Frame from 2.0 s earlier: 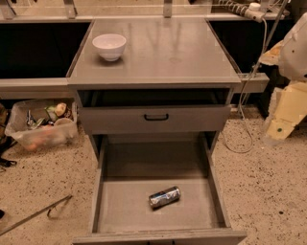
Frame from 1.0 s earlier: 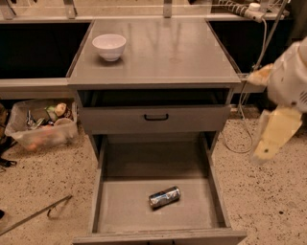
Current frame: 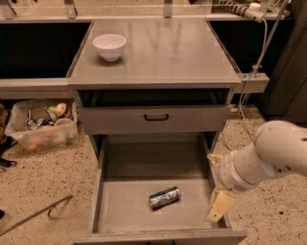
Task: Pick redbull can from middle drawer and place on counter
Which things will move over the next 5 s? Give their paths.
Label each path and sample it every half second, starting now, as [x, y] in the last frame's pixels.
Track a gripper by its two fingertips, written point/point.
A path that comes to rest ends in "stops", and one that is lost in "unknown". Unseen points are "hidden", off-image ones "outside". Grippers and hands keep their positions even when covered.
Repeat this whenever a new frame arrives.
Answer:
robot gripper: [208, 156]/[209, 221] [207, 153]/[207, 217] [201, 156]/[202, 217] [192, 160]/[193, 217] [185, 162]/[183, 215] [179, 163]/[176, 214] [176, 163]/[173, 213] [161, 164]/[160, 211] [153, 166]/[154, 212] [156, 170]/[155, 213] [158, 173]/[157, 214]

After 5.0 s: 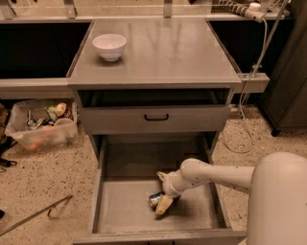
redbull can: [165, 198] [165, 196] [165, 194] [162, 186] [159, 178] [154, 164] [145, 140] [141, 106] [148, 75] [147, 69] [143, 52]
robot gripper: [158, 173]/[157, 214] [156, 178]/[155, 208] [154, 184]/[153, 201] [151, 176]/[150, 194] [147, 168]/[147, 186] [140, 155]/[141, 174] [129, 131]/[131, 151] [124, 96]/[127, 118] [132, 61]/[134, 86] [130, 56]/[133, 80] [126, 39]/[130, 64]

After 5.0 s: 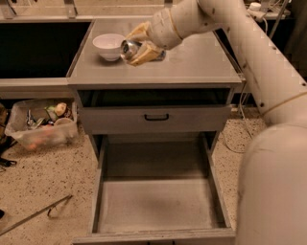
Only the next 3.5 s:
redbull can: [143, 52] [150, 36] [166, 21] [166, 34] [165, 48] [165, 57] stops
robot gripper: [126, 39]/[130, 64] [133, 24]/[137, 47] [152, 7]/[152, 32] [153, 20]/[153, 43] [153, 34]/[152, 56] [151, 45]/[152, 65] stops

